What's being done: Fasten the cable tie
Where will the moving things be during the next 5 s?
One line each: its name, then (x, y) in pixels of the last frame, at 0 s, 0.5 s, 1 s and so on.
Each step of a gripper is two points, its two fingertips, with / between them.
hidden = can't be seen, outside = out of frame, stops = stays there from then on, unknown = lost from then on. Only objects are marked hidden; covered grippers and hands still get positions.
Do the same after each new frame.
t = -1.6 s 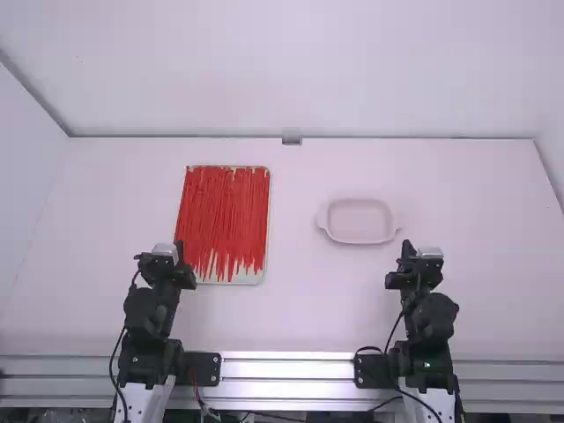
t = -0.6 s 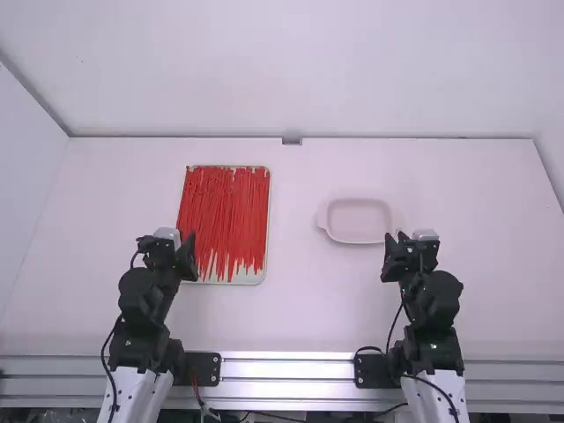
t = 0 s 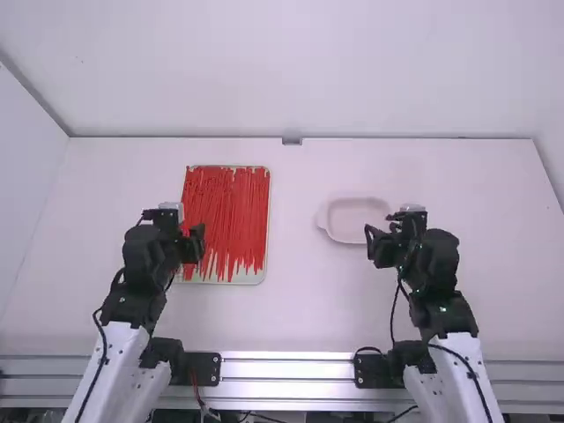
robot's left gripper: (180, 225)/(204, 226) (171, 212)/(206, 210) (177, 204)/(214, 203) (183, 177)/(220, 176) (216, 180)/(249, 183) (224, 184)/(249, 186) (232, 178)/(252, 179) (241, 187)/(255, 188) (243, 192)/(250, 192) (244, 195)/(246, 195) (242, 194)/(245, 194)
robot's right gripper: (366, 226)/(389, 224) (361, 214)/(397, 213) (351, 216)/(392, 212) (346, 210)/(387, 207) (345, 219)/(384, 216) (338, 223)/(376, 221) (332, 221)/(370, 219) (331, 220)/(369, 218) (332, 219)/(369, 217) (335, 215)/(372, 214) (335, 214)/(372, 213)

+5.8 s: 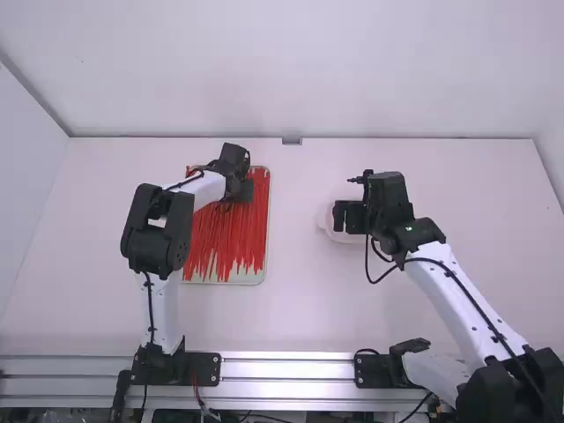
red cable tie: (231, 227) (230, 219) (227, 206) (224, 200) (228, 196) (248, 198) (277, 203) (287, 204) (296, 194) (312, 170) (311, 170)
robot's left gripper: (242, 193)/(244, 193) (239, 182)/(241, 182) (235, 161)/(237, 161) (223, 132)/(225, 132) (224, 146)/(226, 146) (246, 137)/(247, 138) (283, 147)/(284, 147) (285, 148)/(286, 148) (274, 143)/(293, 149) (248, 105)/(273, 139) (289, 107)/(290, 146)
robot's right gripper: (334, 209)/(371, 209) (334, 209)/(371, 209) (332, 205)/(369, 204) (316, 192)/(350, 188) (301, 186)/(330, 176) (276, 201)/(301, 183) (272, 205)/(295, 188) (279, 199)/(282, 197) (286, 193)/(286, 193) (303, 166)/(303, 166) (296, 170)/(296, 170)

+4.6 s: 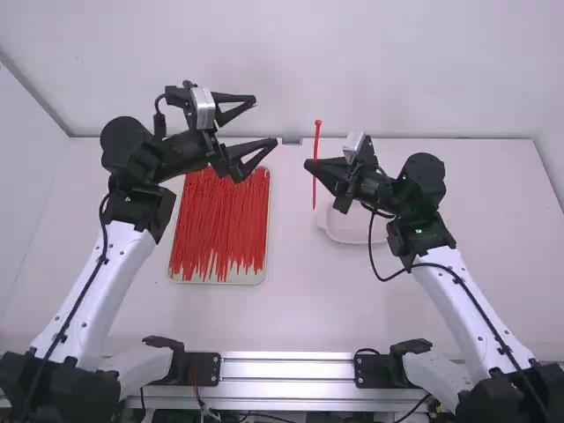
red cable tie: (316, 165) (310, 172) (304, 179) (299, 174) (296, 161) (292, 148) (309, 130) (365, 104) (397, 100) (394, 93) (381, 95)
robot's left gripper: (254, 101)/(275, 141) (293, 110)/(292, 149) (311, 143)/(308, 158) (310, 150)/(310, 150) (295, 112)/(295, 112) (295, 99)/(295, 99) (293, 79)/(296, 109) (276, 61)/(290, 89) (272, 56)/(289, 83) (270, 57)/(289, 81) (269, 55)/(288, 77)
robot's right gripper: (305, 164)/(305, 164) (294, 171)/(294, 171) (292, 180)/(292, 180) (292, 181)/(292, 181) (285, 200)/(291, 182) (286, 195)/(286, 195) (299, 180)/(299, 180) (343, 154)/(343, 154) (370, 148)/(370, 148) (374, 142)/(374, 142) (377, 154)/(377, 154)

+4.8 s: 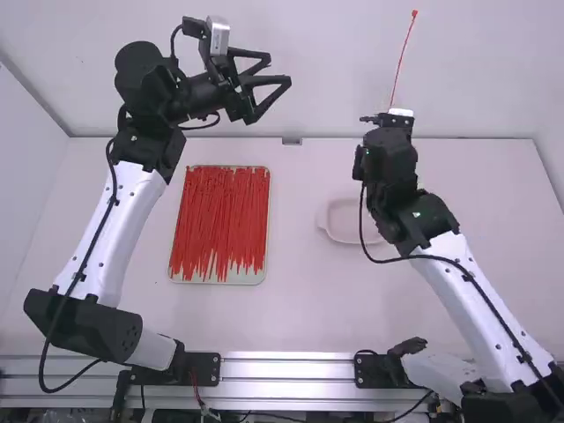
red cable tie: (396, 83) (360, 113) (340, 118) (324, 122) (321, 125) (319, 126) (317, 128) (304, 125) (283, 123) (280, 132) (284, 138)
robot's left gripper: (269, 56)/(288, 80) (270, 56)/(288, 76) (288, 65)/(308, 81) (299, 68)/(316, 81) (300, 68)/(314, 79) (304, 72)/(310, 76) (307, 74)/(307, 74) (302, 74)/(302, 74) (267, 65)/(267, 65) (279, 85)/(279, 85) (286, 93)/(286, 93)
robot's right gripper: (383, 140)/(383, 140) (367, 164)/(367, 164) (349, 170)/(349, 170) (341, 173)/(341, 173) (337, 175)/(337, 175) (334, 177)/(334, 177) (333, 177)/(333, 177) (318, 181)/(338, 179) (295, 197)/(332, 187) (319, 170)/(356, 153) (308, 153)/(329, 127)

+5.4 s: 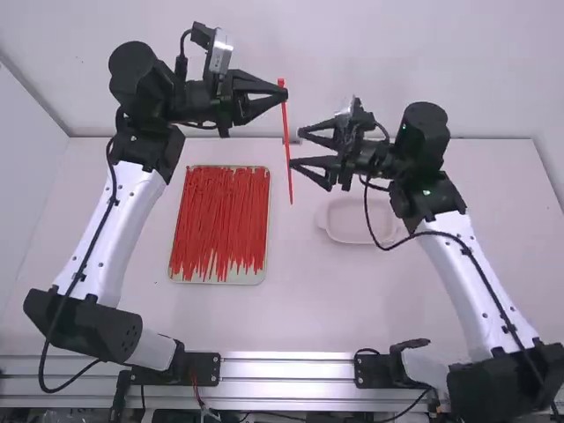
red cable tie: (286, 141) (298, 140) (293, 137) (287, 133) (280, 129) (271, 118) (265, 112) (266, 125) (271, 150) (276, 174) (280, 172)
robot's left gripper: (287, 94)/(287, 94) (294, 94)/(294, 94) (293, 88)/(293, 89) (293, 84)/(293, 84) (275, 75)/(275, 75) (261, 61)/(261, 61) (246, 49)/(246, 49) (252, 66)/(252, 66) (270, 90)/(270, 90) (276, 112)/(276, 112) (275, 110)/(275, 110)
robot's right gripper: (291, 162)/(299, 134) (288, 153)/(288, 153) (281, 152)/(281, 152) (280, 149)/(280, 149) (284, 165)/(296, 128) (302, 184)/(301, 137) (303, 196)/(301, 145) (303, 197)/(301, 142) (303, 213)/(301, 169) (287, 226)/(282, 191) (287, 219)/(284, 198)

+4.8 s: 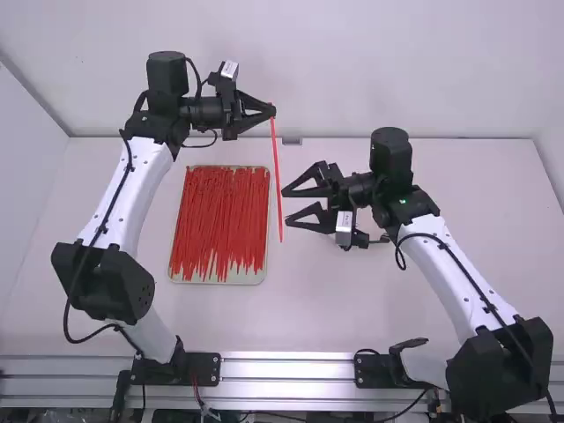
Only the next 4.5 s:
red cable tie: (277, 173) (284, 172) (285, 170) (285, 171) (285, 167) (285, 154) (286, 141) (287, 141) (291, 146) (293, 150)
robot's left gripper: (275, 111)/(275, 111) (279, 111)/(279, 111) (281, 111)/(281, 111) (281, 112)/(281, 112) (282, 108)/(282, 108) (284, 111)/(284, 111) (285, 106)/(285, 106) (285, 109)/(285, 109) (298, 125)/(298, 125) (298, 127)/(298, 127)
robot's right gripper: (287, 222)/(284, 195) (286, 216)/(285, 200) (286, 209)/(286, 209) (285, 208)/(285, 208) (283, 194)/(283, 194) (287, 183)/(287, 183) (283, 167)/(283, 167) (284, 161)/(284, 161) stops

